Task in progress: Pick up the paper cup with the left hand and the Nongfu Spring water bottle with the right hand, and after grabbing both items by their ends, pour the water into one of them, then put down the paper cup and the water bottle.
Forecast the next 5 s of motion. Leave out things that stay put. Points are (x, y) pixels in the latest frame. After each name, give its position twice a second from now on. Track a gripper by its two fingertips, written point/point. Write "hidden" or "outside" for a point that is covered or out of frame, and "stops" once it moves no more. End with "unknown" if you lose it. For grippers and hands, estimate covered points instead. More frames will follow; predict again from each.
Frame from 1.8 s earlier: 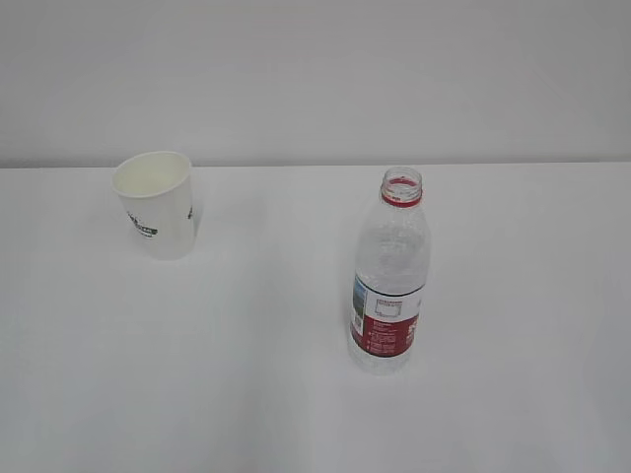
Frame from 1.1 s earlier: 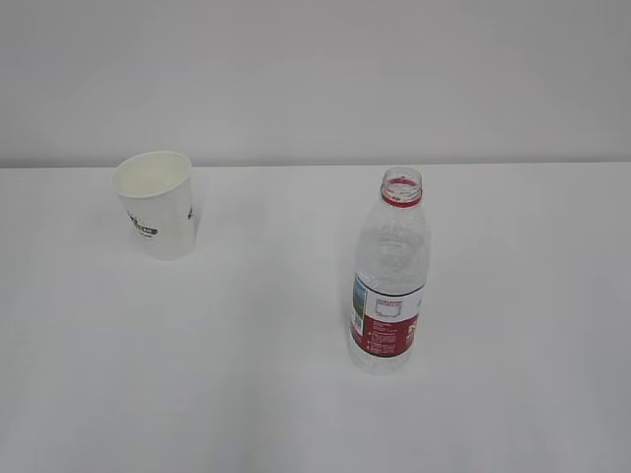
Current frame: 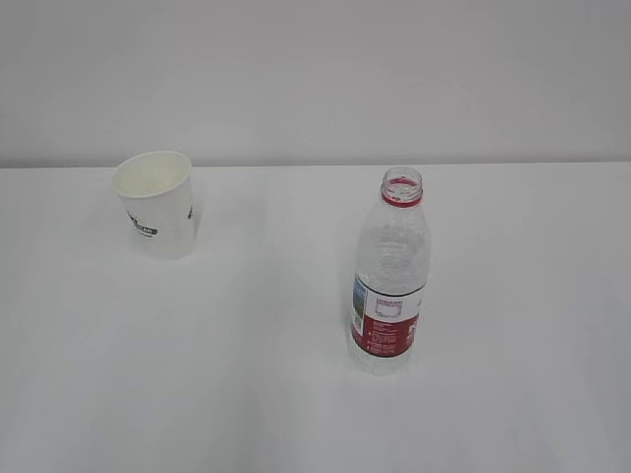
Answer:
robot's left gripper: outside outside outside outside outside outside outside outside outside outside outside/(5, 143)
robot's right gripper: outside outside outside outside outside outside outside outside (582, 56)/outside (544, 95)/(601, 80) (525, 132)/(578, 118)

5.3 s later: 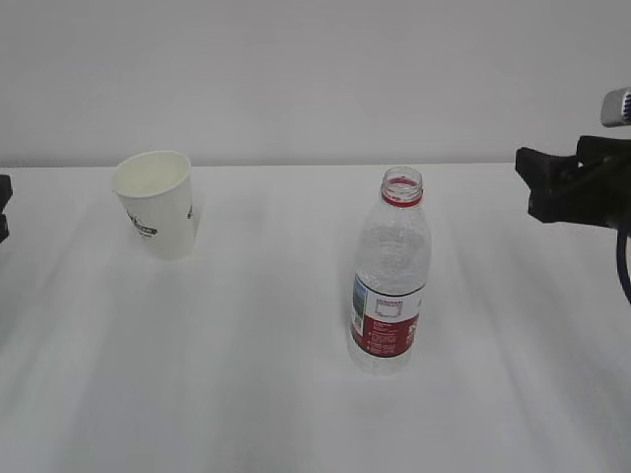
robot's left gripper: outside/(3, 184) outside/(2, 259) outside/(13, 312) outside/(34, 326) (17, 349)/(63, 363) (28, 310)/(71, 328) (34, 308)/(82, 332) (41, 303)/(89, 330) stops
robot's right gripper: (522, 169)/(574, 155) (534, 239)/(587, 224) (554, 309)/(607, 291) (530, 326)/(578, 300) (516, 337)/(562, 306) (507, 349)/(551, 311) (474, 380)/(516, 333) (440, 366)/(478, 314) (421, 359)/(454, 310) (401, 341)/(431, 294) (364, 325)/(391, 277)

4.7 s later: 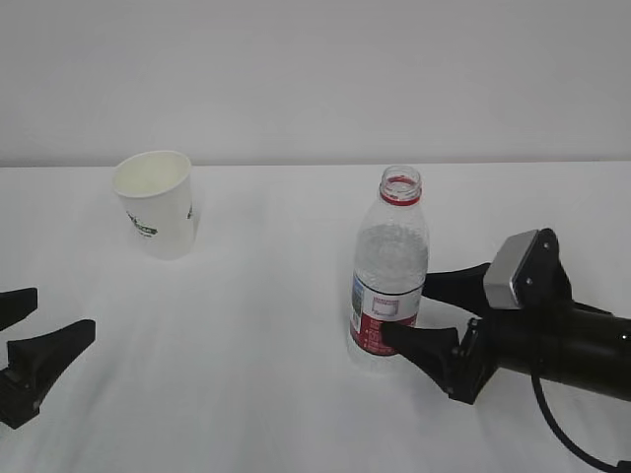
clear water bottle with red label: (388, 274) (390, 272) (391, 269) (391, 269) (397, 246) (427, 222) (467, 203) (502, 195) (520, 203) stops
robot's left gripper: (42, 304)/(89, 330) (42, 304)/(89, 330) (42, 304)/(89, 330) (43, 304)/(88, 329) (43, 304)/(88, 329) (43, 304)/(87, 329) (43, 304)/(87, 329) (42, 304)/(87, 329) (31, 288)/(87, 314) (51, 244)/(105, 265) (77, 228)/(127, 245)
robot's right gripper: (389, 340)/(417, 294) (360, 316)/(387, 269) (362, 313)/(385, 271) (362, 311)/(383, 274) (366, 291)/(388, 252) (375, 250)/(401, 213) (411, 228)/(446, 200) (459, 240)/(501, 215) (471, 243)/(515, 219) stops

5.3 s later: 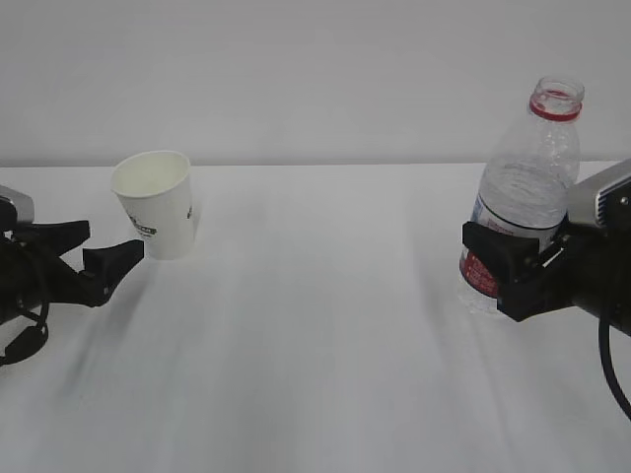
white paper cup: (158, 204) (158, 204) (158, 204) (159, 203) (160, 199) (155, 195) (147, 192) (125, 182) (92, 192) (62, 203) (51, 206)
clear water bottle with red label: (520, 199) (520, 199) (520, 198) (520, 198) (520, 198) (520, 198) (520, 198) (519, 199) (513, 204) (506, 212) (501, 221)
robot's left gripper: (94, 232)/(140, 249) (112, 229)/(155, 247) (126, 224)/(167, 242) (151, 220)/(190, 239) (157, 209)/(196, 226) (160, 208)/(193, 223) (154, 210)/(187, 224) (131, 196)/(168, 211) (96, 213)/(138, 229) (70, 246)/(115, 262) (59, 215)/(104, 237)
robot's right gripper: (470, 240)/(515, 216) (470, 239)/(515, 214) (470, 239)/(515, 214) (470, 239)/(514, 214) (470, 239)/(514, 214) (470, 239)/(514, 214) (470, 239)/(514, 214) (470, 239)/(514, 214) (464, 245)/(506, 217) (458, 252)/(499, 222) (456, 269)/(496, 238)

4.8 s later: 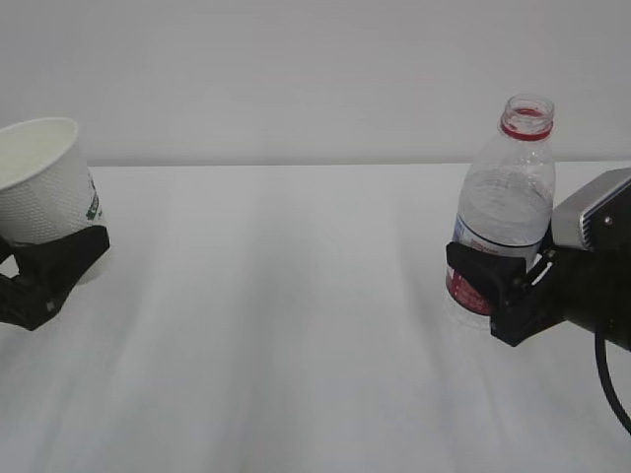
white paper cup: (44, 199) (64, 219) (80, 237) (95, 259) (147, 301) (236, 307) (324, 334) (350, 346) (348, 334) (347, 325) (347, 327)
clear water bottle with red label: (501, 217) (502, 231) (499, 240) (494, 241) (492, 240) (492, 240) (492, 241) (487, 234) (469, 205) (459, 169) (467, 127)
robot's left gripper: (57, 218)/(103, 235) (76, 224)/(118, 254) (109, 249)/(141, 295) (122, 266)/(148, 317) (183, 321)/(200, 386) (261, 303)/(276, 367) (346, 351)/(360, 428) (359, 343)/(375, 422) (359, 334)/(377, 410) stops
robot's right gripper: (455, 260)/(495, 229) (457, 278)/(497, 248) (452, 284)/(490, 255) (448, 285)/(485, 255) (446, 285)/(483, 255) (446, 285)/(483, 255) (446, 285)/(483, 255) (445, 288)/(481, 256) (425, 254)/(459, 218) (421, 223)/(452, 176) (433, 195)/(461, 137)

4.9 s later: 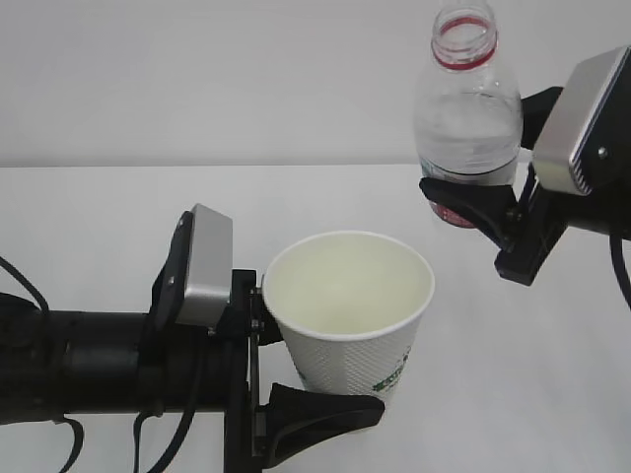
white paper cup: (347, 326) (348, 330) (349, 334) (350, 335) (350, 335) (350, 336) (350, 337) (350, 336) (350, 336) (351, 335) (358, 344)
clear water bottle with red label: (468, 125) (463, 134) (458, 143) (456, 146) (456, 130) (456, 133) (456, 138) (454, 137) (452, 136) stops
robot's left gripper: (359, 334)/(377, 410) (359, 335)/(377, 410) (361, 341)/(377, 418) stops
robot's right gripper: (432, 191)/(461, 134) (434, 202)/(457, 140) (436, 199)/(454, 133) (437, 197)/(452, 130) (437, 167)/(450, 97) (442, 169)/(451, 99) (444, 169)/(450, 99) (444, 157)/(449, 87) (442, 155)/(445, 85) (443, 153)/(445, 84) (438, 150)/(441, 79)

